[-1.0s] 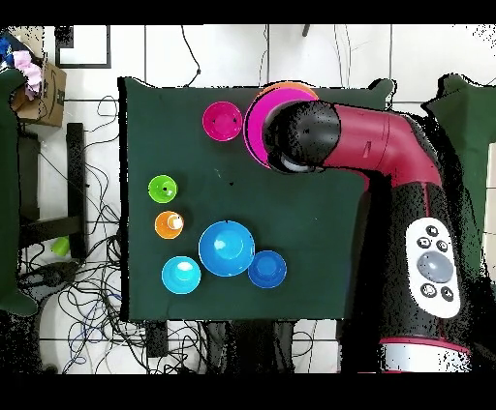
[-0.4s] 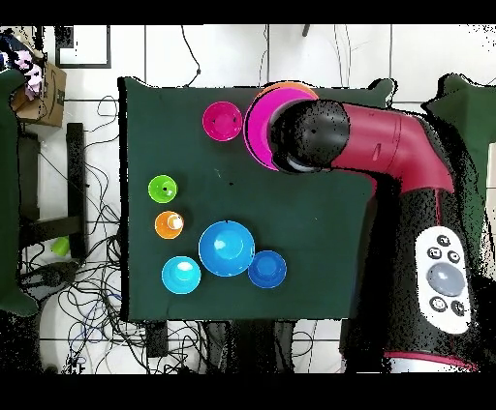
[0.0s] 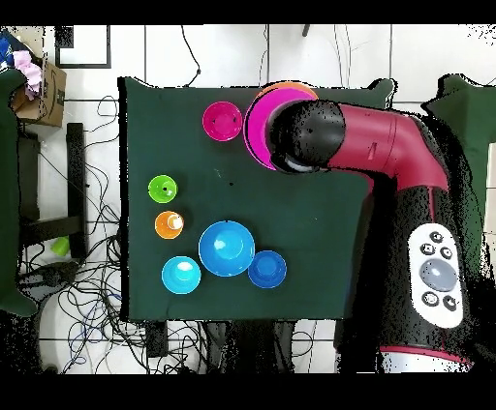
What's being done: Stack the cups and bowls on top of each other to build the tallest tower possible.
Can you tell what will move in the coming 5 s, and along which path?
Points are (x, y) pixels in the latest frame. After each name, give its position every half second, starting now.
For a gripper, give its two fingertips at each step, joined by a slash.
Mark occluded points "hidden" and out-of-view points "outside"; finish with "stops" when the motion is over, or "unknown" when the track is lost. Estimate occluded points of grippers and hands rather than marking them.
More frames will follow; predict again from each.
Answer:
small light blue cup: hidden hidden hidden hidden hidden (307, 144) (307, 145) (312, 149) (310, 144) (305, 138) (302, 134)
gripper: (302, 137)/(302, 137) (288, 128)/(288, 128) (282, 116)/(282, 116) (292, 121)/(292, 121) (294, 129)/(294, 129) (288, 134)/(288, 134) (287, 134)/(287, 134) (294, 136)/(294, 136) (295, 131)/(295, 131) (288, 127)/(288, 127) (287, 121)/(287, 121)

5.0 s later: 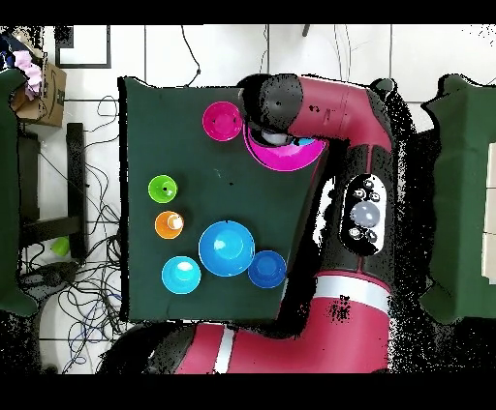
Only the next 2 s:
small light blue cup: (302, 134) (302, 136) (289, 146) (282, 141) (283, 141)
gripper: (287, 121)/(287, 121) (283, 119)/(299, 124) (284, 118)/(300, 124) (284, 112)/(301, 118) (289, 101)/(307, 107)

